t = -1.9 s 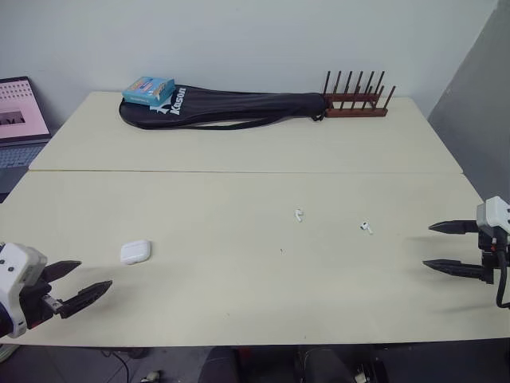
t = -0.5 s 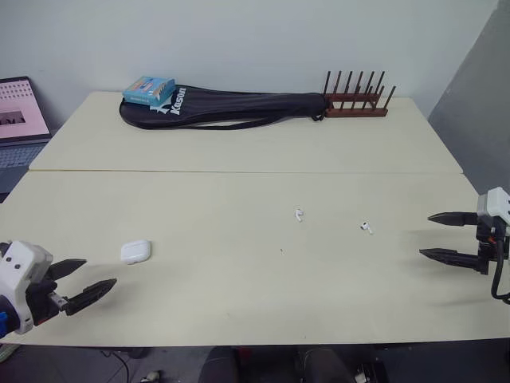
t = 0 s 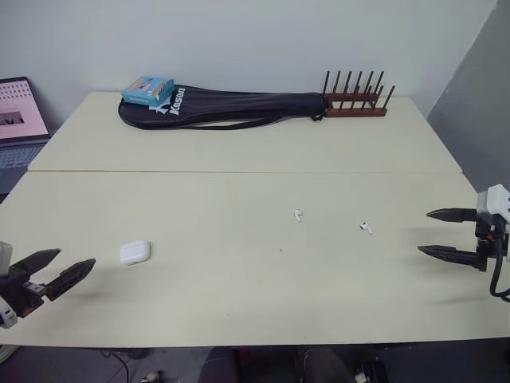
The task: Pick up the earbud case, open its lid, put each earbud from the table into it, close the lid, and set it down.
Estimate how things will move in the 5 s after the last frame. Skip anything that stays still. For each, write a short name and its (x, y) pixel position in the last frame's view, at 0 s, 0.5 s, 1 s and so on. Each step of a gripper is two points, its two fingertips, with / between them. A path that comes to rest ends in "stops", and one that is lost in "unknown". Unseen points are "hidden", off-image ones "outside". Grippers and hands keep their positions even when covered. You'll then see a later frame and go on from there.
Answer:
white earbud case: (135, 252) (137, 251) (140, 251) (171, 249) (223, 246) (275, 243) (285, 236) (293, 231) (294, 232) (299, 234) (311, 240)
left gripper: (61, 250)/(96, 259) (106, 256)/(139, 256) (127, 251)/(158, 246) (161, 244)/(187, 248) (215, 237)/(236, 252) (269, 229)/(285, 257) (281, 221)/(293, 252) (291, 215)/(299, 248) (291, 216)/(300, 251) (285, 219)/(296, 260) (278, 229)/(286, 262)
right gripper: (426, 215)/(418, 247) (369, 196)/(371, 238) (330, 196)/(341, 240) (328, 199)/(336, 241) (329, 203)/(329, 239) (330, 207)/(322, 237) (312, 222)/(304, 244) (297, 234)/(290, 249) (295, 236)/(290, 247) (302, 236)/(297, 248) (315, 235)/(312, 251)

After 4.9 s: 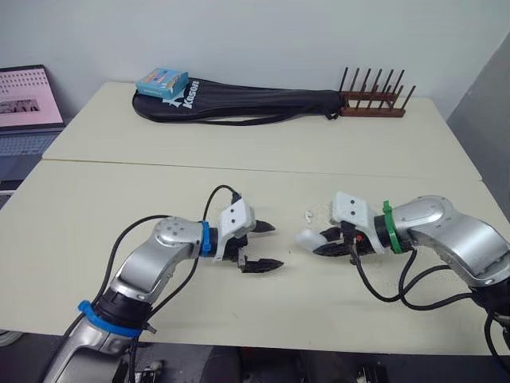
white earbud case: (311, 240) (310, 240) (310, 241) (308, 243) (306, 249) (304, 251) (305, 251) (266, 225) (247, 211) stops
left gripper: (276, 228)/(284, 263) (286, 230)/(293, 257) (297, 232)/(303, 252) (303, 236)/(308, 251) (300, 243)/(307, 259) (298, 244)/(304, 259) (298, 249)/(304, 265) (262, 227)/(271, 237) (244, 215)/(254, 223) stops
right gripper: (316, 235)/(312, 251) (315, 235)/(312, 251) (314, 234)/(312, 250) (312, 231)/(312, 252) (310, 223)/(313, 258) (302, 219)/(304, 256) (312, 206)/(311, 243) (368, 214)/(359, 249) (421, 235)/(404, 266) (396, 228)/(376, 260) (339, 216)/(318, 234)

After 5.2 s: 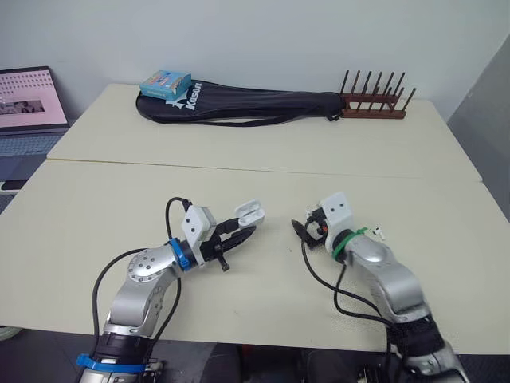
white earbud case: (250, 215) (250, 215) (255, 221) (260, 226) (263, 231) (268, 235) (269, 235) (271, 235) (276, 226) (280, 218) (283, 211)
white earbud: (309, 216) (309, 216) (353, 252) (398, 287) (408, 295) (408, 295) (408, 295) (405, 288) (364, 248) (323, 226) (281, 205)
left gripper: (247, 219)/(257, 227) (247, 219)/(257, 227) (252, 225)/(261, 233) (256, 230)/(266, 239) (259, 235)/(268, 245) (264, 239)/(272, 248) (265, 239)/(273, 249) (267, 239)/(276, 248) (272, 230)/(282, 240) (276, 223)/(285, 231) (279, 215)/(288, 223)
right gripper: (312, 211)/(291, 220) (310, 211)/(298, 219) (348, 247)/(343, 255) (387, 282)/(388, 292) (407, 274)/(410, 293) (405, 277)/(405, 298) (405, 284)/(402, 299) (400, 282)/(399, 293) (362, 242)/(359, 251) (323, 221)/(317, 228) (284, 200)/(275, 206)

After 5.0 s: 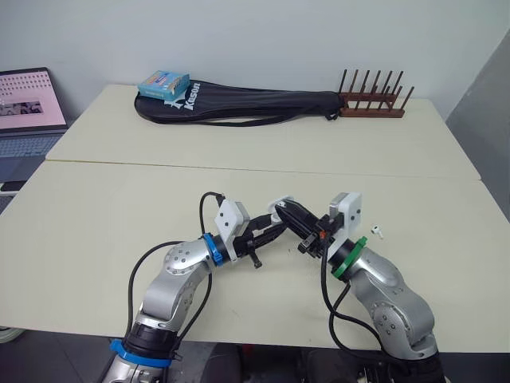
white earbud case: (283, 211) (283, 211) (282, 213) (279, 213) (277, 212) (278, 211) (279, 211) (278, 215) (277, 220) (272, 229) (274, 230)
white earbud: (281, 205) (278, 208) (277, 214) (274, 216) (272, 216) (273, 215) (274, 215) (274, 219) (272, 224) (267, 233) (269, 234)
white earbud: (378, 232) (378, 232) (378, 232) (377, 232) (376, 231) (378, 232) (380, 232) (384, 239) (397, 264) (418, 305) (421, 306)
left gripper: (279, 215)/(288, 223) (279, 216)/(288, 224) (278, 218)/(288, 226) (275, 217)/(285, 225) (273, 216)/(282, 224) (274, 214)/(284, 223) (275, 215)/(284, 223) (274, 218)/(284, 227) (273, 223)/(282, 232) (268, 233)/(277, 242) (270, 234)/(280, 243)
right gripper: (284, 200)/(275, 206) (279, 203)/(270, 209) (284, 201)/(267, 214) (367, 227)/(347, 242) (443, 249)/(421, 265) (414, 228)/(389, 245) (389, 215)/(365, 231) (385, 230)/(371, 239) (392, 260)/(388, 267) (407, 301)/(411, 311) (404, 286)/(414, 314)

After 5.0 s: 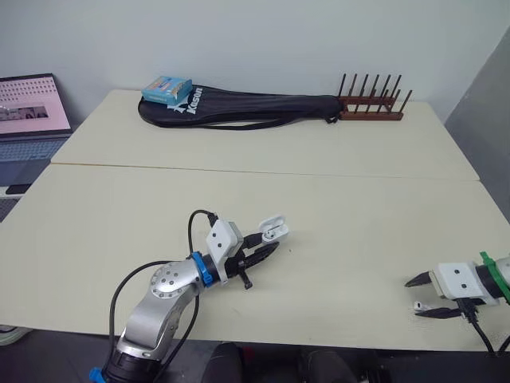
white earbud case: (274, 230) (277, 231) (280, 232) (280, 232) (283, 222) (286, 213) (287, 211) (286, 211) (290, 217) (313, 243) (317, 255)
white earbud: (269, 234) (273, 235) (275, 236) (276, 236) (278, 226) (282, 217) (283, 215) (282, 215) (285, 220) (306, 245) hidden
white earbud: (421, 306) (420, 306) (419, 304) (410, 289) (350, 238) (297, 205) (295, 205) (294, 208) (297, 217) (320, 245) hidden
left gripper: (270, 234)/(280, 243) (273, 235)/(283, 243) (276, 236)/(285, 245) (277, 235)/(286, 244) (279, 225)/(289, 234) (283, 216)/(292, 225) (284, 214)/(293, 223) (283, 215)/(292, 224) (285, 220)/(295, 230) (306, 241)/(313, 258) (311, 249)/(318, 266)
right gripper: (404, 286)/(414, 314) (418, 283)/(422, 314) (415, 292)/(417, 310) (406, 282)/(406, 295) (348, 231)/(344, 243) (295, 199)/(289, 208) (294, 199)/(287, 207) (298, 200)/(289, 211) (307, 201)/(296, 217) (327, 206)/(326, 212) (328, 237)/(328, 241)

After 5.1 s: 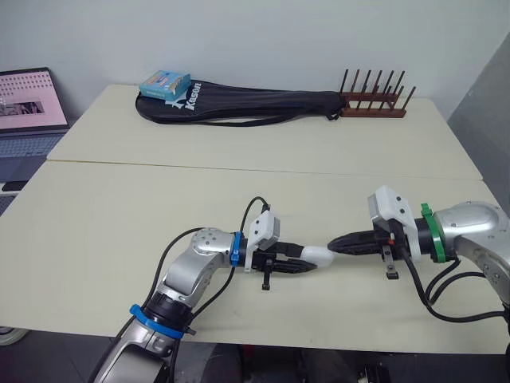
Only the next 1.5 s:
white earbud case: (317, 257) (313, 242) (298, 231) (289, 228)
left gripper: (311, 250)/(318, 266) (309, 239)/(315, 251) (282, 234)/(289, 247) (249, 235)/(261, 257)
right gripper: (328, 244)/(328, 248) (331, 247)/(331, 251) (340, 235)/(338, 243) (341, 227)/(336, 243)

